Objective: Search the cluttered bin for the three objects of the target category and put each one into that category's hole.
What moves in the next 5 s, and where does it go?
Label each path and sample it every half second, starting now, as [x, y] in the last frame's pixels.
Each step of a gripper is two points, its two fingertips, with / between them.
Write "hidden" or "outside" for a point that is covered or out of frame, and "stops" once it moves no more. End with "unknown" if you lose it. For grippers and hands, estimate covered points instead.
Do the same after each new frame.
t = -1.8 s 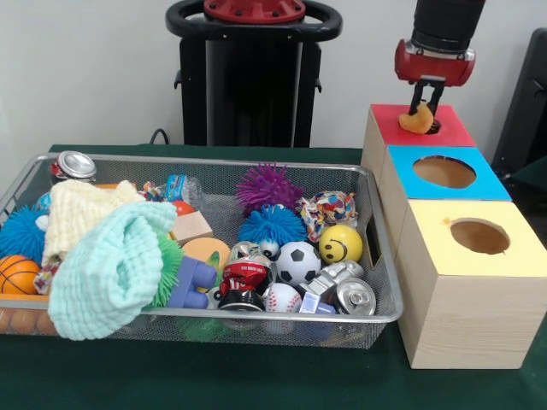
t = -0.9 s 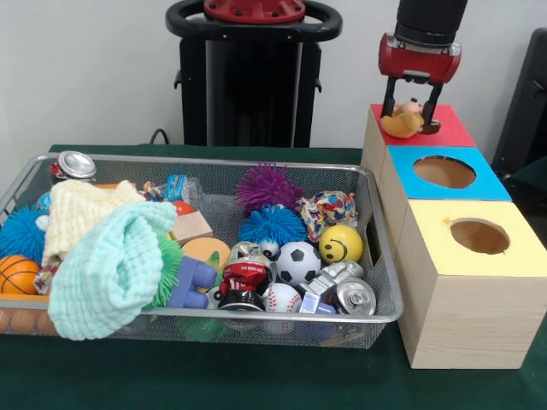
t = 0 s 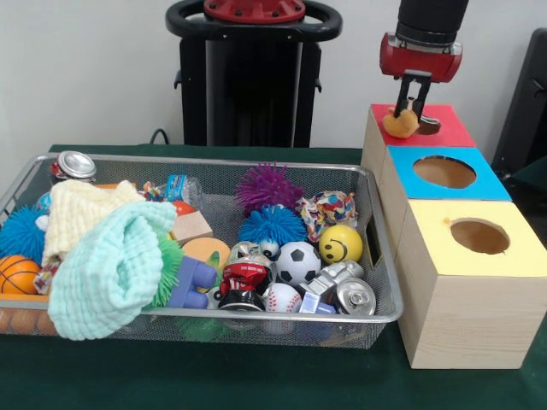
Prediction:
small orange plush toy: [402, 120] [406, 120] [426, 120] [427, 123] [427, 123] [426, 123] [420, 129] hidden hidden hidden hidden
gripper: [401, 120]/[400, 120] [406, 120]/[405, 120] [424, 121]/[423, 120] [426, 128]/[424, 128] [426, 128]/[424, 128] [425, 128]/[424, 128] [410, 140]/[408, 140] [400, 156]/[399, 156] [411, 162]/[399, 161] [417, 161]/[398, 161] [417, 159]/[398, 158]

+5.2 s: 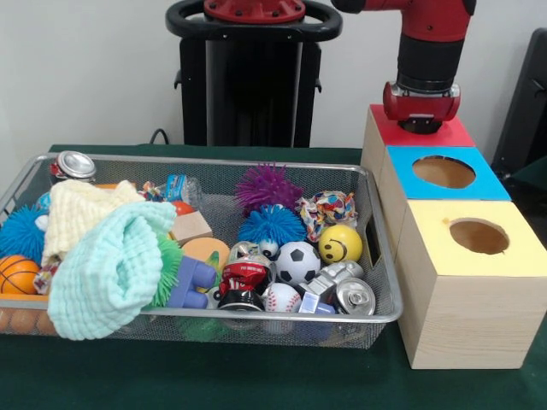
gripper: [418, 158]/[399, 157] [420, 148]/[400, 147] [422, 136]/[402, 135] [424, 131]/[404, 131] [425, 130]/[405, 129] [425, 106]/[399, 104] [417, 94]/[388, 91] [390, 114]/[359, 111] [366, 146]/[334, 143] [342, 161]/[310, 159] [320, 179]/[286, 179]

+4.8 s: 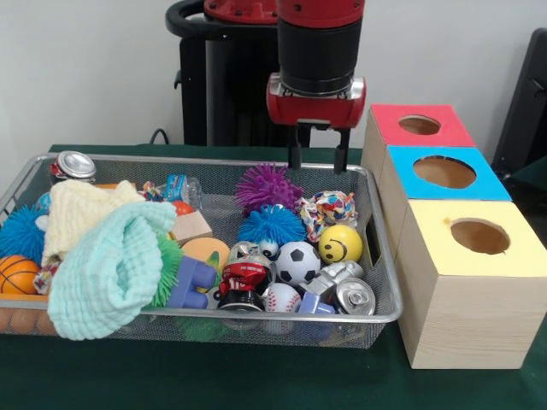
gripper: [330, 170]/[296, 168] [311, 192]/[276, 193] [296, 208]/[258, 211] [240, 207]/[196, 208] [165, 216]/[113, 215] [73, 231]/[17, 232] [11, 237]/outside [5, 223]/outside [21, 212]/outside [52, 207]/outside [69, 212]/[16, 213]

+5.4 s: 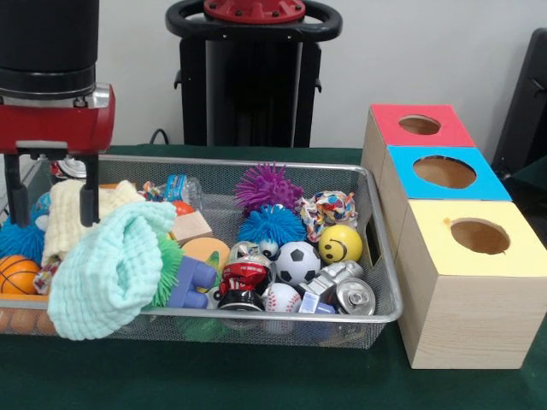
mint green cloth: [110, 271] [110, 271] [110, 271] [110, 271] [110, 271] [110, 271] [110, 271] [110, 271] [111, 274] [114, 290] [121, 297]
green spiky ball: [154, 270] [154, 270] [154, 270] [154, 270] [154, 270] [154, 270] [154, 270] [154, 270] [155, 271] [162, 275] [170, 273]
violet-blue toy brick: [190, 284] [190, 284] [190, 284] [190, 284] [190, 284] [190, 284] [190, 284] [190, 284] [190, 285] [194, 285] [201, 284]
gripper: [74, 227]/[22, 229] [102, 238]/[54, 241] [130, 242]/[85, 247] [141, 256]/[98, 262] [137, 261]/[94, 266] [156, 234]/[116, 240] [150, 212]/[111, 217] [129, 213]/[90, 217] [141, 241]/[103, 247] [164, 283]/[129, 290] [166, 300]/[145, 304]

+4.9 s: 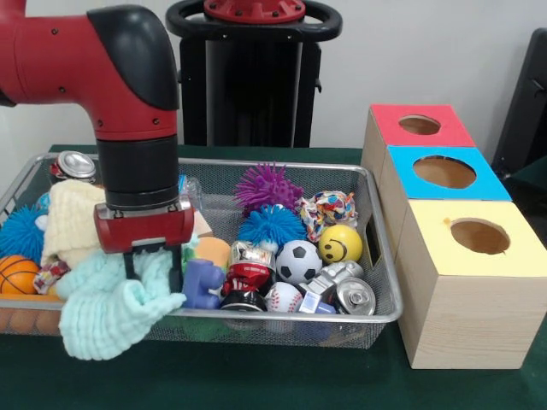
mint green cloth: [120, 297] [128, 297] [154, 247] [181, 193] [205, 149] [219, 159] [216, 189] [210, 203] stops
green spiky ball: [168, 273] [174, 272] [189, 226] [212, 177] [232, 136] [244, 149] [243, 196] hidden hidden hidden hidden
violet-blue toy brick: [201, 284] [203, 283] [227, 241] [217, 252] [209, 261] stops
crushed red and black can: [245, 295] [245, 294] [248, 278] stops
purple spiky ball: [268, 191] [268, 191] [268, 191] [268, 191] [268, 191] [268, 191] [267, 192] [263, 194] [257, 194] [253, 191] [253, 191]
gripper: [168, 300]/[143, 305] [163, 296]/[159, 296] [178, 233]/[174, 233] [203, 162]/[200, 162] [223, 138]/[220, 138] [234, 142]/[231, 142] [282, 169]/[254, 171] [270, 208]/[243, 210] [239, 203]/[212, 204] [265, 164]/[237, 165] [324, 147]/[295, 150]

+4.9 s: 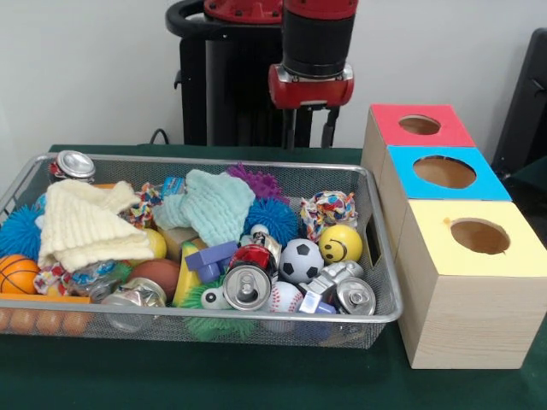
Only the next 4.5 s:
gripper: [316, 146]/[288, 149] [304, 167]/[273, 169] [232, 199]/[196, 199] [195, 199]/[156, 197] [169, 231]/[128, 229] [125, 266]/[87, 264] [84, 257]/[46, 254] [47, 233]/[7, 229] [72, 217]/[33, 214] [110, 218]/[74, 217]

